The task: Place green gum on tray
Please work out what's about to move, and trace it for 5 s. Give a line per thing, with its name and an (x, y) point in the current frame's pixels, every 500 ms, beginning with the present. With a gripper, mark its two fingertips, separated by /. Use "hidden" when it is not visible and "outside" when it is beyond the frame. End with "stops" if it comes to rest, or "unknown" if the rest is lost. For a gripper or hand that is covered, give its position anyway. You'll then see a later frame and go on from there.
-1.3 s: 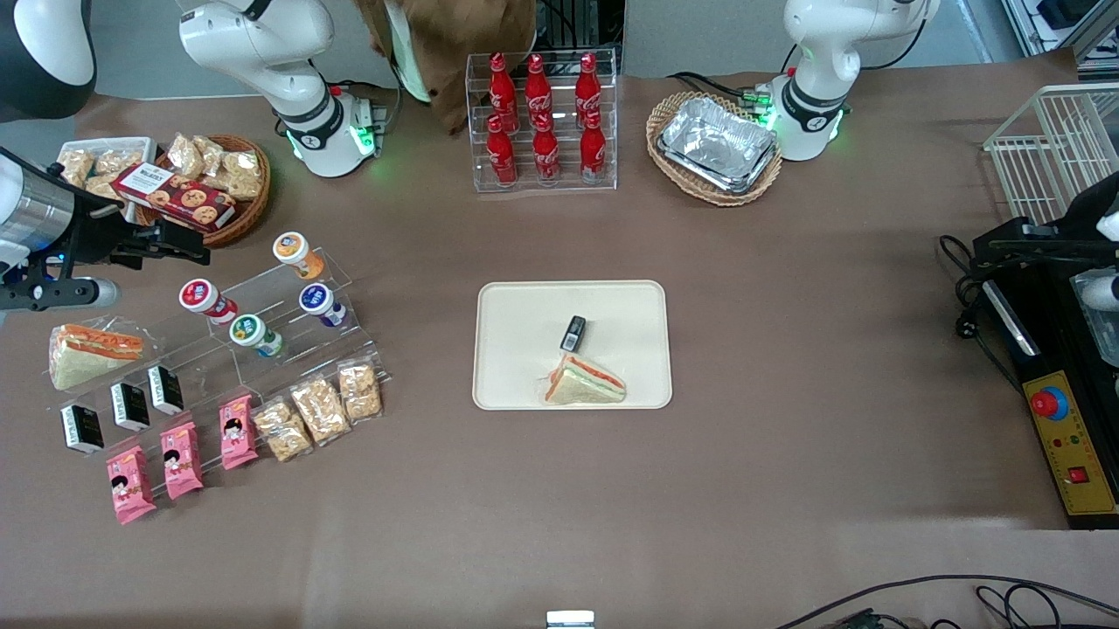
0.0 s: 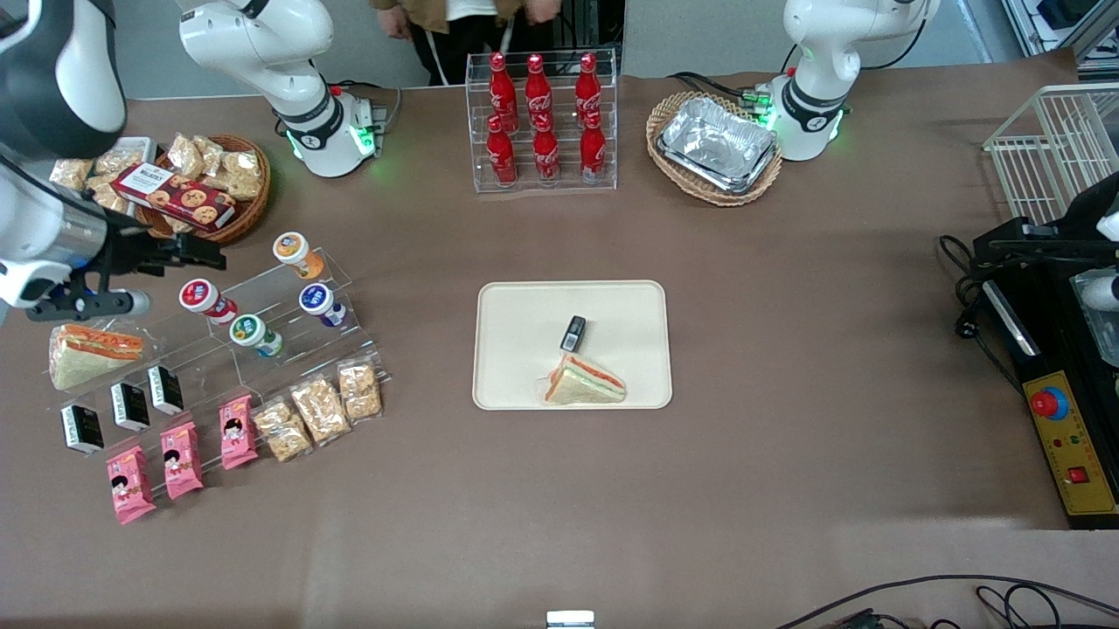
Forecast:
green gum bottle: (255, 334) (255, 334) (255, 334) (255, 334) (255, 334) (251, 332) (238, 325) (228, 307) (273, 285) (319, 264) (384, 259)
gripper: (166, 269)/(222, 263) (186, 298)/(240, 292) (208, 324)/(258, 316) (214, 344)/(262, 333) (223, 343)/(269, 331) (239, 340)/(267, 332) (220, 329)/(250, 320) (177, 302)/(211, 291) (166, 270)/(202, 261) (278, 242)/(315, 238) (358, 253)/(394, 249)

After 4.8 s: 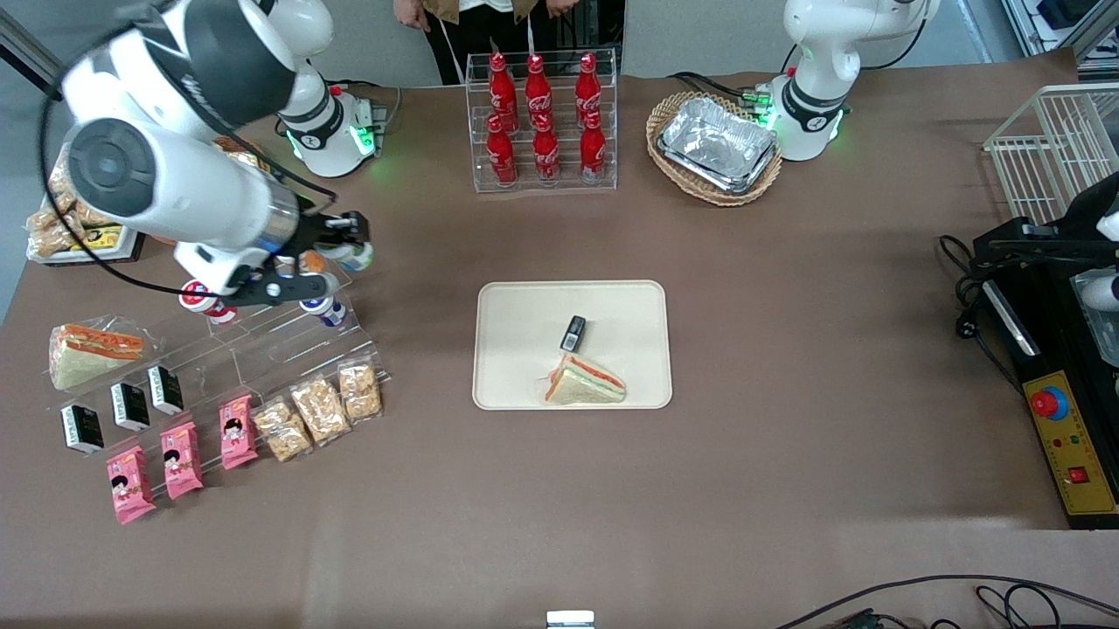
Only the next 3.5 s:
green gum bottle: (348, 250) (440, 276) (492, 298) (507, 314) (509, 323) stops
gripper: (327, 245)/(363, 240) (426, 267)/(460, 265) (476, 290)/(507, 289) (492, 304)/(520, 304) (500, 320)/(527, 321) (498, 321)/(530, 323) (475, 323)/(520, 326) (412, 314)/(462, 315)

